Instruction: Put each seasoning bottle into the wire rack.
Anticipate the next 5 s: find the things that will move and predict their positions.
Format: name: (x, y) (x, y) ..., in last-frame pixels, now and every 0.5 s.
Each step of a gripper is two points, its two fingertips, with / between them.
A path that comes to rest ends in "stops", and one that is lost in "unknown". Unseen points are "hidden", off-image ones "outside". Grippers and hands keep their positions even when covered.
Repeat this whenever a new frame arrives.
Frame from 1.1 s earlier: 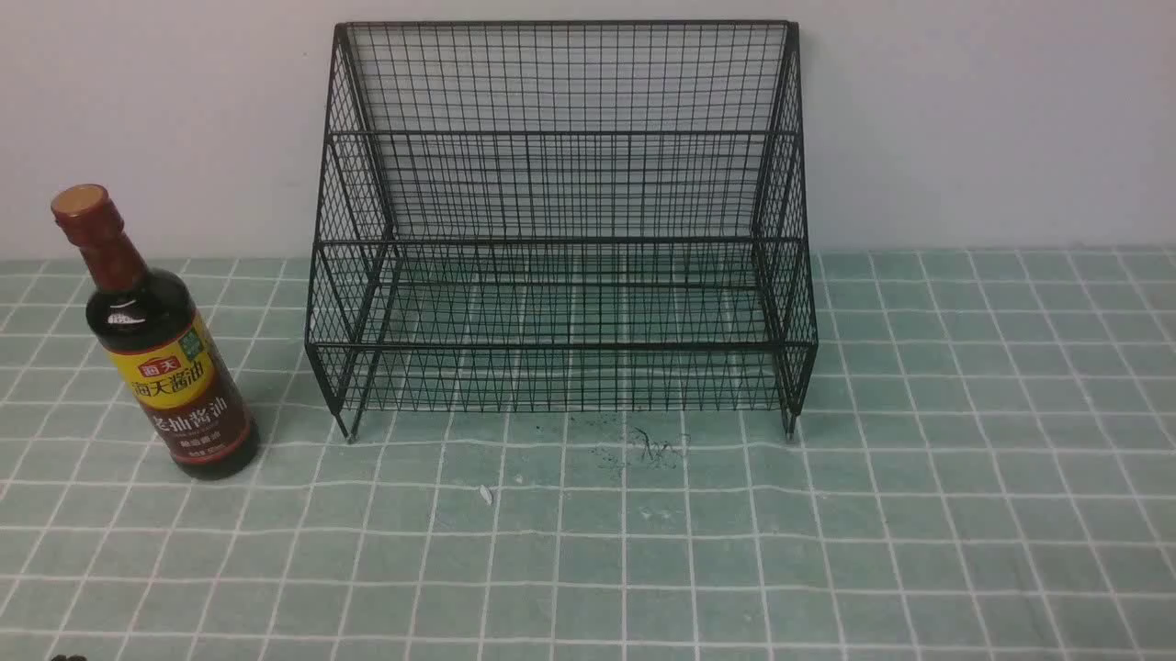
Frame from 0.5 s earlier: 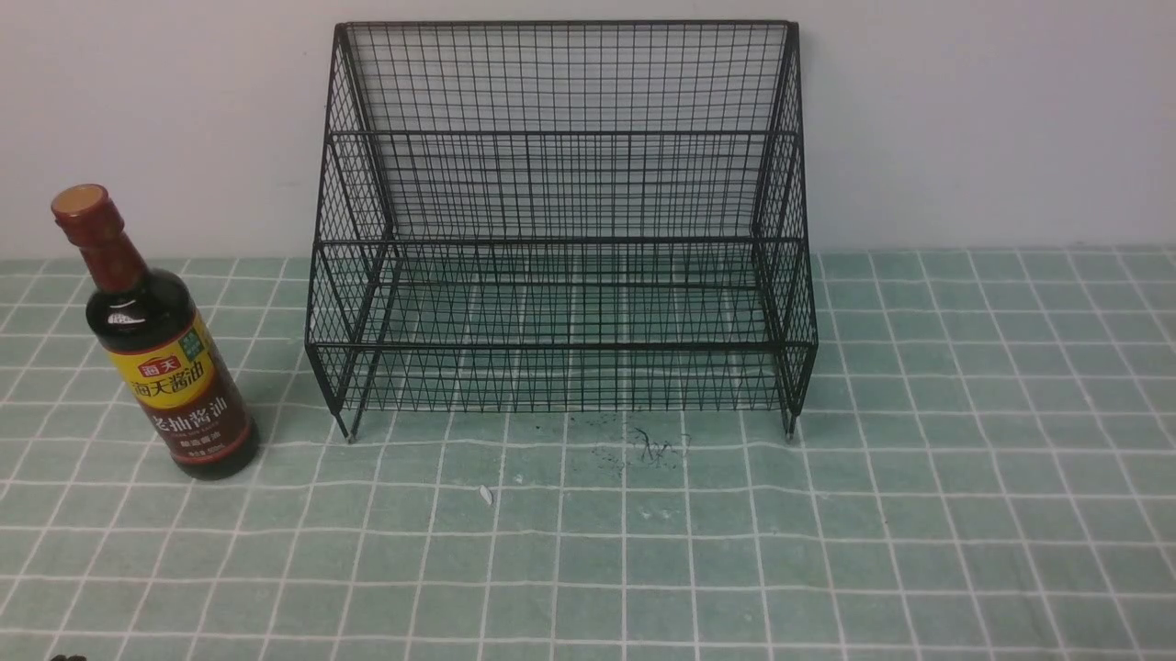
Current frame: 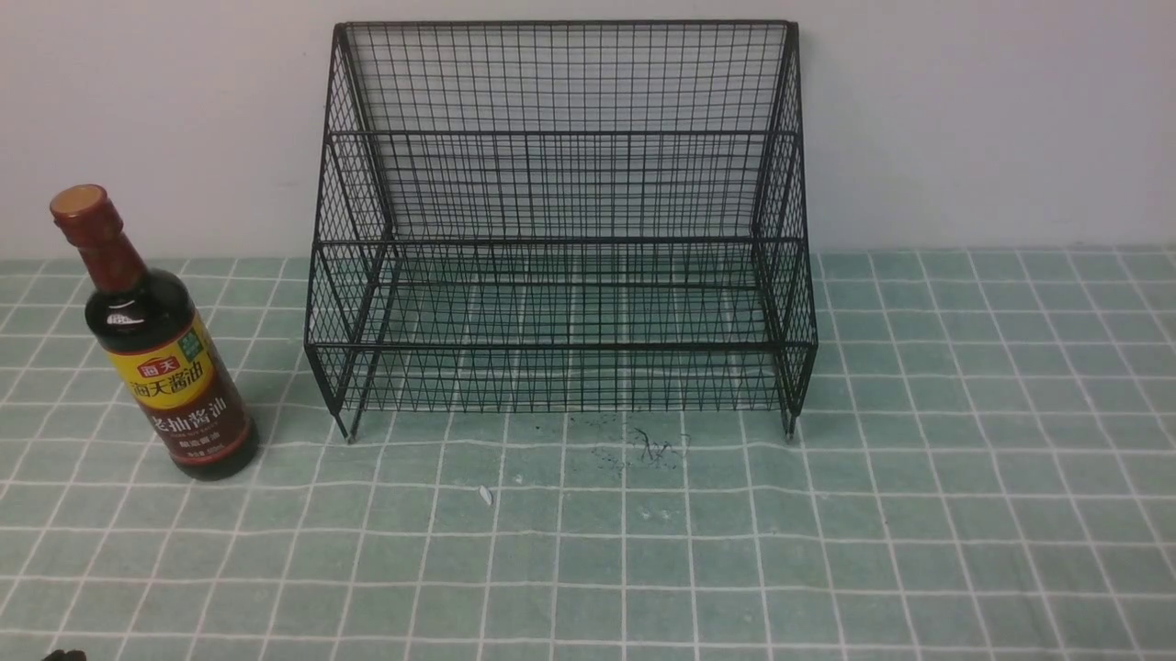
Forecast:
dark soy sauce bottle: (164, 349) (164, 349) (164, 349) (164, 349) (164, 349) (162, 349) (160, 349) (147, 242) (180, 195) (327, 199) (378, 233)
robot's left gripper: outside outside outside outside/(23, 40) (27, 147)/(124, 129) (41, 196)/(136, 180) (87, 218)/(132, 210) (77, 61)/(129, 59) outside outside (376, 67)/(416, 69)

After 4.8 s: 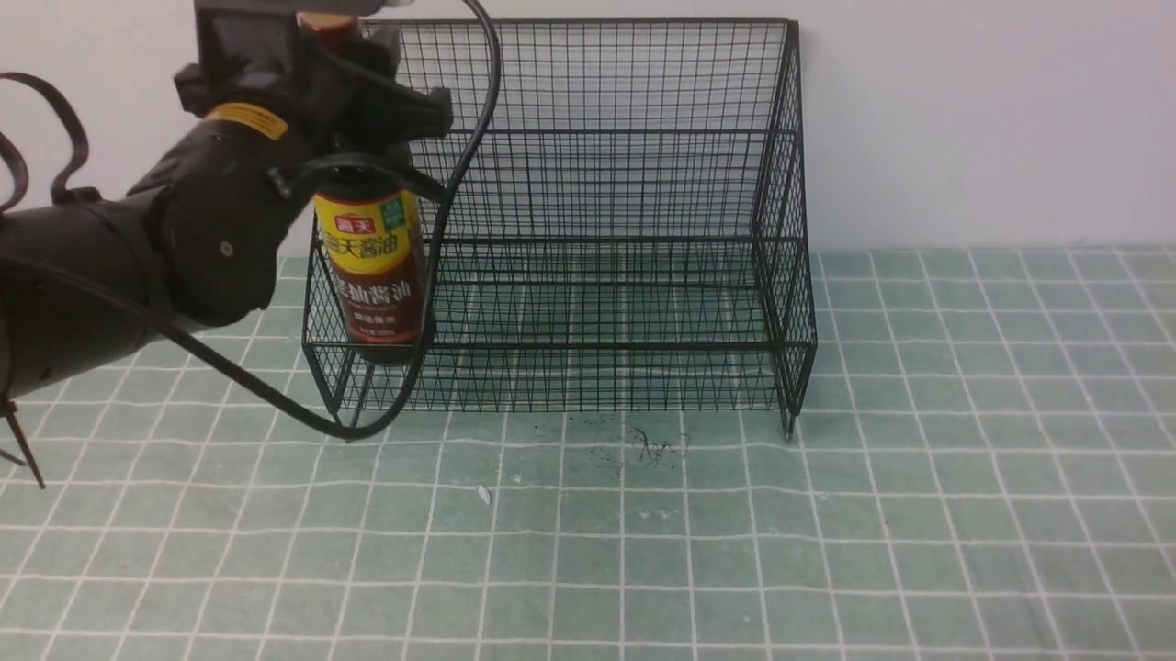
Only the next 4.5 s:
dark soy sauce bottle: (366, 215) (397, 260) stops
robot's left gripper: (355, 34)/(397, 37) (399, 116)/(440, 119) (379, 94)/(451, 105) outside/(303, 15) (100, 403)/(100, 403) outside outside outside stops

